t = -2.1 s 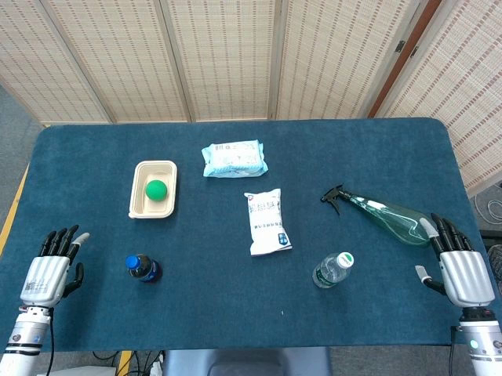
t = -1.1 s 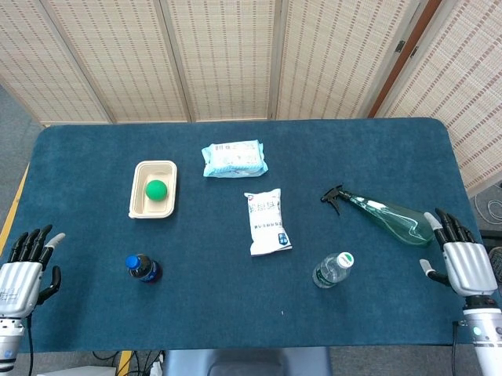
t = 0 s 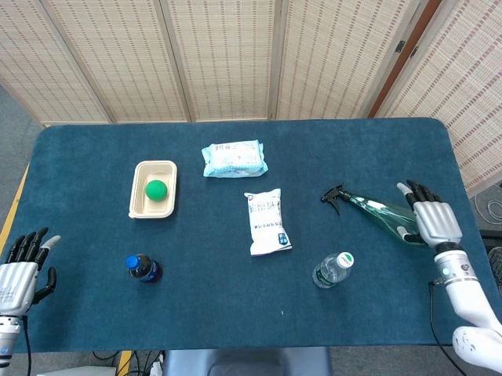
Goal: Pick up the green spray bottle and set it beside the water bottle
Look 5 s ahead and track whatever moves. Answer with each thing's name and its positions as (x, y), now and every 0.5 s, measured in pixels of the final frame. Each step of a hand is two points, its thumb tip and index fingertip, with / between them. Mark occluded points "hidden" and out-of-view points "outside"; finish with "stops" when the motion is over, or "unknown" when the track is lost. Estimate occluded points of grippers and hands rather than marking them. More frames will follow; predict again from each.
left robot hand: (52, 268)/(59, 237) (47, 270)/(54, 239) (46, 272)/(53, 241) (49, 274)/(57, 243) (51, 276)/(59, 244) (50, 277)/(58, 246) (48, 277)/(55, 247) (50, 277)/(57, 247) (49, 278)/(57, 247) stops
right robot hand: (399, 228)/(398, 185) (384, 225)/(381, 183) (383, 227)/(382, 186) (380, 226)/(377, 188) (374, 222)/(369, 185) (366, 220)/(361, 184) (362, 220)/(357, 185) (363, 221)/(355, 186) (361, 222)/(353, 188) (360, 221)/(353, 193) (360, 220)/(353, 196)

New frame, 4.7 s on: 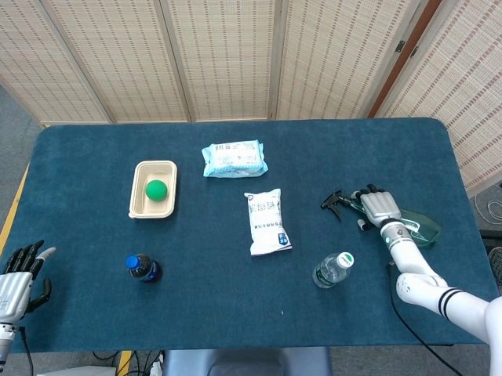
green spray bottle: (391, 220) (392, 221) (392, 224) (392, 225) (392, 225) (392, 225) (393, 225) (396, 222) (399, 221) stops
left robot hand: (47, 280)/(55, 249) (45, 280)/(53, 250) (45, 280)/(53, 250) (45, 280)/(52, 250) (46, 280)/(53, 250) (45, 280)/(52, 250) (46, 279)/(53, 249) (48, 278)/(56, 249) (53, 277)/(61, 248) (59, 276)/(67, 246) (63, 276)/(70, 246)
right robot hand: (360, 221)/(353, 195) (360, 219)/(354, 196) (360, 220)/(355, 197) (359, 220)/(354, 198) (358, 220)/(354, 199) (358, 220)/(355, 199) (360, 218)/(356, 196) (364, 215)/(360, 193) (369, 213)/(366, 190) (375, 213)/(372, 189) (382, 213)/(378, 188)

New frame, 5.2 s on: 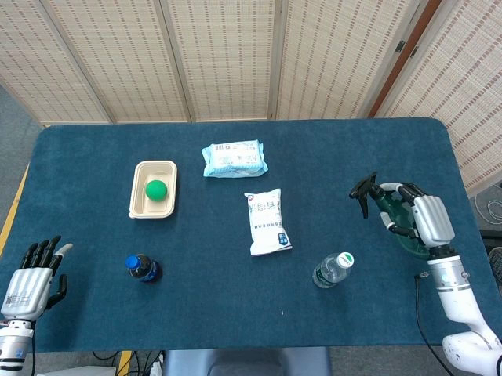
green spray bottle: (401, 220) (399, 226) (406, 226) (400, 222) (392, 224) (385, 228) (388, 236) (380, 248) (376, 256) (377, 261) (382, 266)
left robot hand: (64, 276)/(71, 245) (67, 277)/(75, 246) (70, 275)/(78, 244) (70, 275)/(77, 244) (70, 272)/(77, 242) (69, 269)/(76, 239) (72, 265)/(78, 235) (74, 260)/(79, 230) (78, 259)/(83, 230) (81, 263)/(86, 234) (83, 263)/(88, 234)
right robot hand: (384, 214)/(380, 187) (385, 226)/(384, 197) (396, 225)/(398, 196) (397, 222)/(405, 192) (398, 224)/(405, 194) (395, 230)/(401, 199) (398, 237)/(403, 205) (390, 249)/(393, 218) (386, 257)/(388, 226) (387, 265)/(386, 235) (391, 273)/(388, 244)

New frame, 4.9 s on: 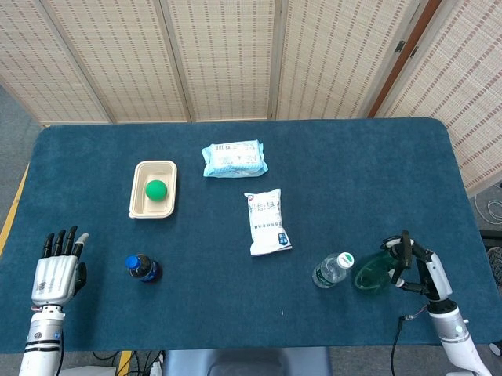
green spray bottle: (382, 266) (380, 267) (380, 272) (381, 273) (385, 273) stops
left robot hand: (82, 263)/(87, 234) (85, 262)/(90, 233) (86, 262)/(91, 233) (87, 262)/(93, 233) (89, 261)/(94, 232) (89, 261)/(95, 232) stops
right robot hand: (391, 273)/(388, 244) (391, 274)/(386, 246) (390, 281)/(384, 253) (390, 282)/(385, 255) (395, 283)/(390, 255) (398, 284)/(395, 255) (401, 287)/(398, 257) (402, 287)/(403, 255) (404, 288)/(409, 250) (405, 291)/(416, 245) (413, 298)/(427, 249)

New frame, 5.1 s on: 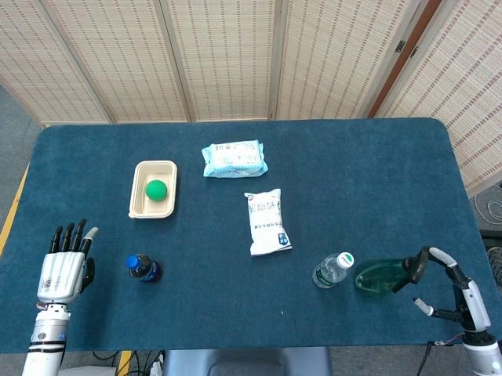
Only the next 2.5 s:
left robot hand: (90, 258)/(96, 228) (86, 258)/(94, 227) (82, 258)/(90, 227) (76, 262)/(84, 230) (73, 266)/(80, 234) (72, 269)/(78, 238)
right robot hand: (415, 299)/(430, 250) (427, 305)/(441, 254) (436, 304)/(449, 253) (441, 296)/(451, 248) (441, 293)/(445, 245) (440, 294)/(442, 245)

